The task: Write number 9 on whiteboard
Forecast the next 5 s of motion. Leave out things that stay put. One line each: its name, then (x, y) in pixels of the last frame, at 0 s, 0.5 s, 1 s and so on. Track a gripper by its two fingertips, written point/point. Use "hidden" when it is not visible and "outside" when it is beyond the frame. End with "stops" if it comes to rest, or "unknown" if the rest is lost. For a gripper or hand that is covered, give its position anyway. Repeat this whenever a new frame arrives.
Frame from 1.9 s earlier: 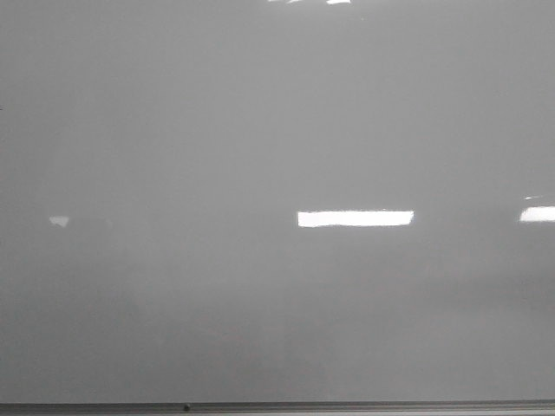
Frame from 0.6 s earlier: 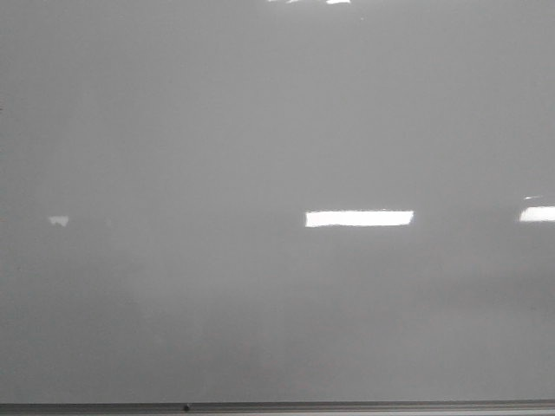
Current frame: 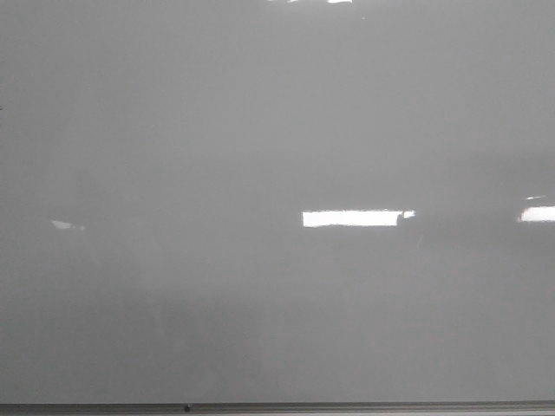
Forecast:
right gripper: outside outside outside outside outside outside outside outside (356, 71)/(312, 36) (208, 89)/(169, 63) (179, 89)/(143, 66)

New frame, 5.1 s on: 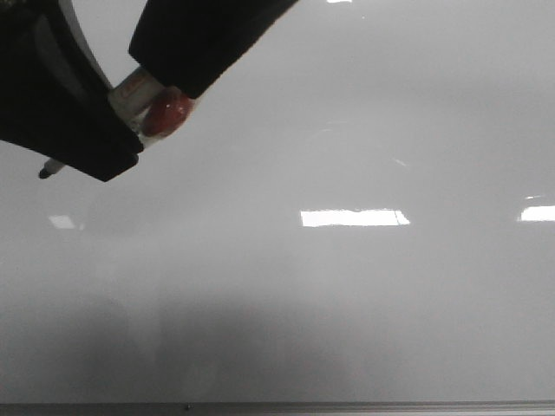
black whiteboard marker with taped red ball: (158, 81) (276, 63) (297, 68) (293, 79) (289, 90) (236, 111) (171, 135) (116, 121) (101, 116) (100, 124) (75, 80)
left gripper: (121, 170)/(130, 142) outside outside outside outside outside (33, 227)/(45, 146) (57, 232)/(66, 158) (78, 204)/(83, 171) (70, 213)/(77, 181) (81, 197)/(87, 165)
right gripper: (178, 88)/(143, 66) (301, 65)/(279, 41) (318, 70)/(301, 47) (308, 81)/(294, 60) (299, 93)/(287, 74) (251, 117)/(231, 95) (194, 144)/(164, 118) (150, 134)/(107, 103) (136, 130)/(90, 100) (138, 130)/(91, 99) (159, 78)/(109, 40)

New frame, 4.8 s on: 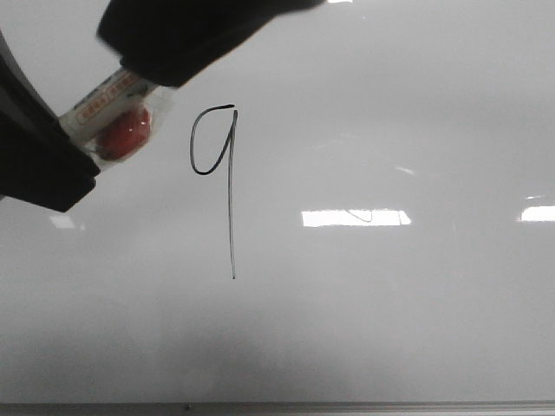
black whiteboard marker with taped red ball: (106, 102) (24, 44) hidden hidden hidden hidden hidden hidden hidden hidden hidden

